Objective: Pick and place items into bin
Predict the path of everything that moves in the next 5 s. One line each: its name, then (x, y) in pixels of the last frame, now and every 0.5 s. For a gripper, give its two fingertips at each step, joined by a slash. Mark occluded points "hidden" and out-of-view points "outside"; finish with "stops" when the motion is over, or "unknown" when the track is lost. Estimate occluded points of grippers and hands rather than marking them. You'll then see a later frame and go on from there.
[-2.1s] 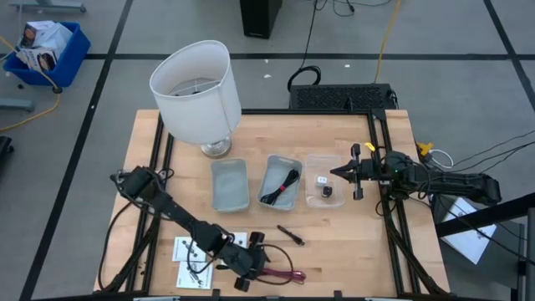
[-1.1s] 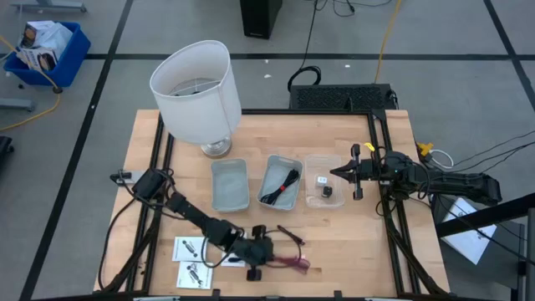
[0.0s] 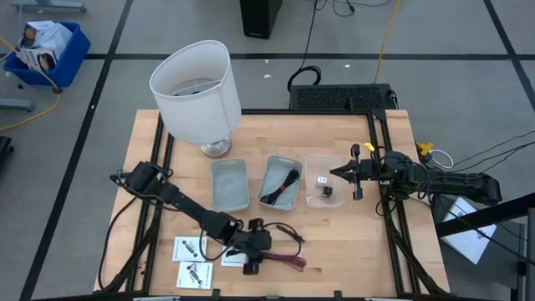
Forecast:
red coiled cable: (283, 258) (284, 259) (285, 258) (292, 250) (283, 191) (281, 177) (280, 177) (280, 177) (280, 179) stops
robot's left gripper: (270, 247)/(269, 258) (271, 251)/(269, 263) (269, 251)/(268, 256) (274, 251)/(273, 253) (267, 187)/(268, 189) (266, 191)/(267, 192) (265, 183)/(266, 184) (267, 182)/(268, 183) (265, 183)/(270, 189) (269, 190)/(268, 200) (242, 207)/(242, 208)

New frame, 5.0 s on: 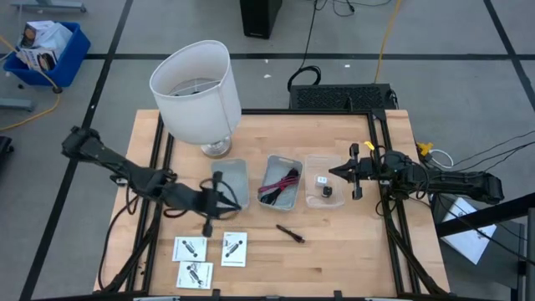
robot's left gripper: (242, 207)/(242, 208) (233, 199)/(233, 199) (231, 195)/(231, 195) stops
robot's right gripper: (329, 171)/(329, 171) (328, 170)/(328, 170) (320, 186)/(320, 186) (303, 215)/(303, 213) (297, 234)/(296, 219) (291, 244)/(290, 230) (291, 243)/(292, 229) (292, 242)/(292, 240) (287, 223)/(286, 222) (289, 187)/(288, 186) (283, 183)/(282, 182)

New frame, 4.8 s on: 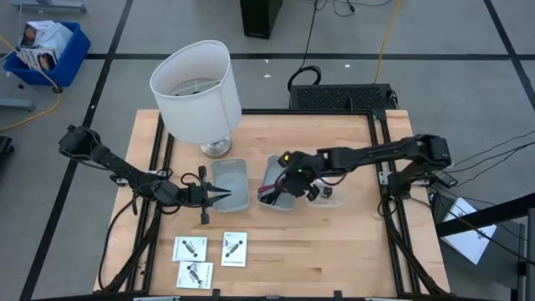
robot's left gripper: (231, 191)/(231, 194) (231, 191)/(231, 194) (231, 191)/(231, 194) (231, 191)/(231, 194) (231, 191)/(231, 194) (231, 191)/(231, 194) (230, 186)/(231, 189) (231, 203)/(231, 206) (205, 249)/(204, 250) (194, 267)/(194, 267) (197, 258)/(197, 258)
robot's right gripper: (285, 182)/(284, 181) (283, 185)/(282, 184) (283, 186)/(280, 182) (283, 181)/(280, 174) (304, 196)/(304, 196) (317, 181)/(317, 181) (318, 176)/(318, 176) stops

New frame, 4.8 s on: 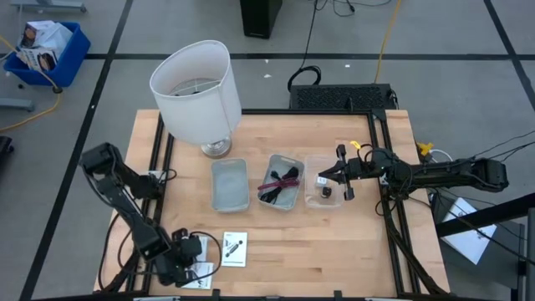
white manual booklet: (195, 275) (195, 275) (195, 275) (195, 275) (195, 275) (194, 275) (196, 274) (208, 255) (232, 212) (238, 181) (230, 181)
white manual booklet: (190, 249) (189, 245) (188, 241) stops
robot's left gripper: (197, 263)/(197, 263) (197, 254)/(197, 255) (196, 246)/(196, 247) (202, 254)/(202, 259) (199, 256)/(198, 267) (195, 258)/(194, 269) (196, 264)/(196, 265) (209, 248)/(209, 249) (233, 198)/(233, 199) (234, 176)/(234, 177) (222, 178)/(222, 178)

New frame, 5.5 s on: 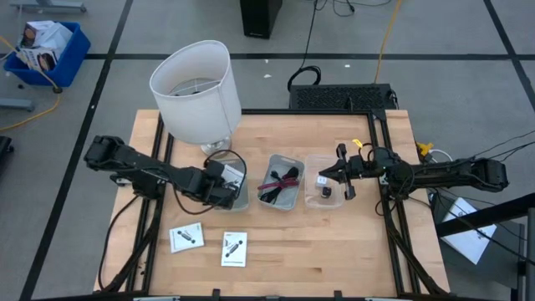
white manual booklet: (227, 180) (226, 180) (227, 180) (228, 179) (229, 179) (227, 183) (225, 187) (227, 190) (230, 192) stops
robot's left gripper: (219, 178)/(219, 178) (218, 178)/(219, 178) (220, 171)/(220, 172) (227, 163)/(227, 163) (242, 174)/(241, 175) (239, 181)/(239, 181) (235, 186)/(235, 186) (238, 189)/(235, 189) (242, 183)/(237, 184) (236, 209)/(235, 215) (235, 243)/(235, 249)

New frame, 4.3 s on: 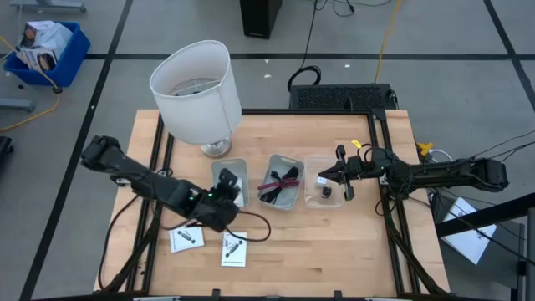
robot's left gripper: (241, 188)/(239, 192) (236, 229)/(236, 235) (228, 251)/(229, 257) (227, 242)/(230, 246) (227, 240)/(229, 245) (222, 247)/(220, 253) (227, 234)/(223, 237) (226, 226)/(224, 230) (226, 252)/(230, 255) (226, 245)/(230, 247) (216, 242)/(227, 247)

